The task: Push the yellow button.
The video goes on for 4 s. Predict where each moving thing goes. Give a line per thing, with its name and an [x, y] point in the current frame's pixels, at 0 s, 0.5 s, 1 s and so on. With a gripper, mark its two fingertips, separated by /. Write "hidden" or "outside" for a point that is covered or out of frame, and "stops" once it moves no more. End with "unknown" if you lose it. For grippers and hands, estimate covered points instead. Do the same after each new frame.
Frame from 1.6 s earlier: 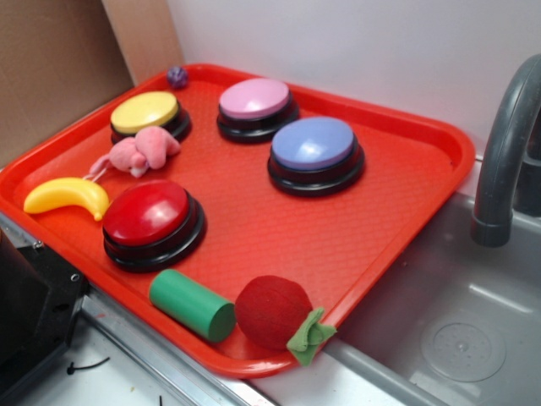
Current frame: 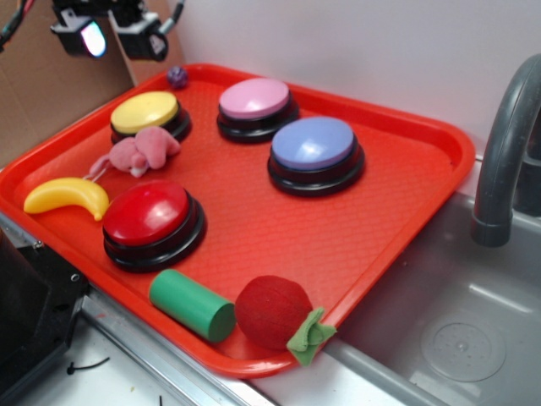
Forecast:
black robot gripper: [87, 50]/[141, 53] [88, 58]/[142, 61] [89, 65]/[142, 70] [89, 73]/[143, 78] [76, 54]/[131, 58] [60, 29]/[116, 32] [53, 19]/[109, 21] [48, 12]/[105, 14] [43, 6]/[100, 8]

